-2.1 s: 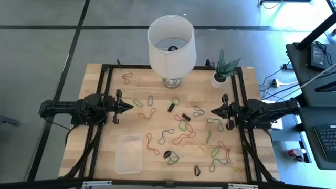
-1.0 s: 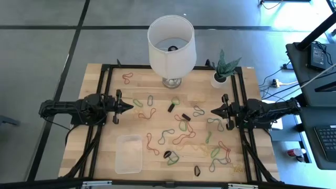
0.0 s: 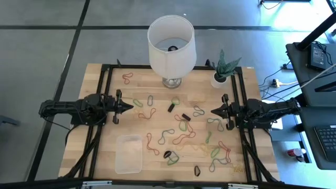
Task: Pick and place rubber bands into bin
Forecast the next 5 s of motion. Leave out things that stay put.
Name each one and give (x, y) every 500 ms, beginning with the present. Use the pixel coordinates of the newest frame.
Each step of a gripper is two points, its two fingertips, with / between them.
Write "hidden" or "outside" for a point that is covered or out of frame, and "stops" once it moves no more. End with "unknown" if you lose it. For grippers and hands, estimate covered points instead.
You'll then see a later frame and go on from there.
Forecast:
robot's left gripper: (134, 107)/(134, 107) (134, 107)/(134, 107) (134, 107)/(134, 107) (134, 107)/(134, 107) (134, 101)/(134, 101) (138, 101)/(138, 101) (152, 103)/(152, 103) (168, 106)/(168, 107) (172, 106)/(173, 111) (169, 108)/(169, 109) (166, 110)/(166, 110)

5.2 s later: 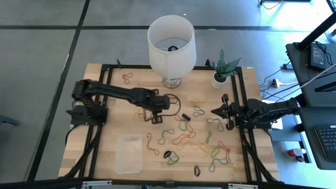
robot's left gripper: (161, 109)/(161, 109) (144, 124)/(144, 124) (132, 139)/(132, 139) (133, 149)/(133, 150) (131, 149)/(131, 153) (129, 146)/(129, 150) (133, 133)/(133, 133) (135, 112)/(135, 112) (134, 107)/(134, 107) (135, 105)/(135, 105) (136, 108)/(136, 108)
robot's right gripper: (211, 112)/(211, 112) (211, 112)/(211, 112) (211, 112)/(211, 112) (211, 112)/(211, 112) (211, 112)/(211, 112) (211, 112)/(211, 112) (211, 112)/(211, 112) (208, 109)/(208, 109) (203, 108)/(203, 108) (219, 115)/(220, 113) (218, 121)/(220, 117)

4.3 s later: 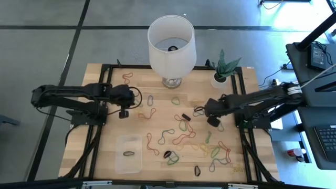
gray rubber band: (216, 124) (216, 125) (216, 126) (196, 130) (161, 137) (127, 143) (127, 148) (131, 143) stops
robot's left gripper: (135, 105)/(135, 105) (135, 107)/(135, 107) (136, 111)/(136, 111) stops
robot's right gripper: (216, 112)/(216, 111) (217, 120)/(220, 116) (217, 121)/(217, 121) (201, 122)/(201, 121) (165, 125)/(165, 125) (131, 139)/(131, 139) (130, 144)/(130, 143) (131, 144)/(130, 139) (139, 139)/(139, 138) (153, 135)/(153, 134) (182, 123)/(182, 123)

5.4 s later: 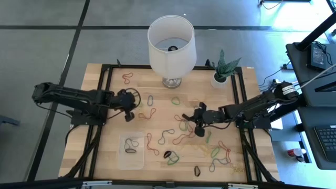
robot's left gripper: (136, 105)/(137, 106) (133, 82)/(137, 84) (126, 77)/(130, 78) (124, 80)/(127, 80) (125, 81)/(127, 82) (126, 83)/(126, 83) (127, 84)/(127, 84) (127, 87)/(128, 87) (126, 84)/(129, 85) (127, 89)/(127, 89) (132, 90)/(132, 90)

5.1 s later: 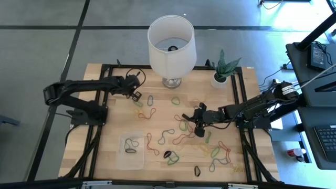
red rubber band: hidden (145, 106) (144, 113) hidden hidden hidden hidden hidden hidden (136, 148) (136, 148)
robot's left gripper: (133, 90)/(133, 90) (140, 99)/(140, 99) (145, 109)/(145, 109) (135, 128)/(135, 128) (130, 145)/(130, 145) (134, 154)/(134, 154) (133, 153)/(133, 153) (131, 151)/(130, 155) (136, 130)/(136, 133) (137, 98)/(137, 98) (138, 89)/(138, 89)
robot's right gripper: (188, 120)/(188, 120) (188, 120)/(188, 120) (188, 120)/(188, 120) (188, 120)/(188, 120) (188, 120)/(188, 120) (188, 120)/(188, 120) (188, 120)/(188, 120) (188, 120)/(188, 120) (188, 120)/(188, 120) (186, 116)/(186, 116) (187, 104)/(187, 104)

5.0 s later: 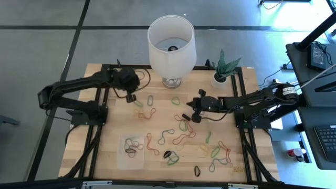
robot's left gripper: (138, 88)/(138, 88) (136, 87)/(136, 87) (134, 84)/(134, 84) (133, 82)/(133, 82) (131, 86)/(131, 86) (131, 86)/(131, 86) (132, 89)/(132, 89) (133, 91)/(133, 91) stops
robot's right gripper: (187, 104)/(187, 103) (196, 89)/(196, 89) (205, 97)/(205, 97) (202, 110)/(202, 110) (210, 125)/(210, 125) (210, 134)/(214, 134) (208, 136)/(212, 136) (194, 123)/(195, 123) (161, 104)/(161, 104) (154, 108)/(154, 108) (139, 131)/(139, 131)

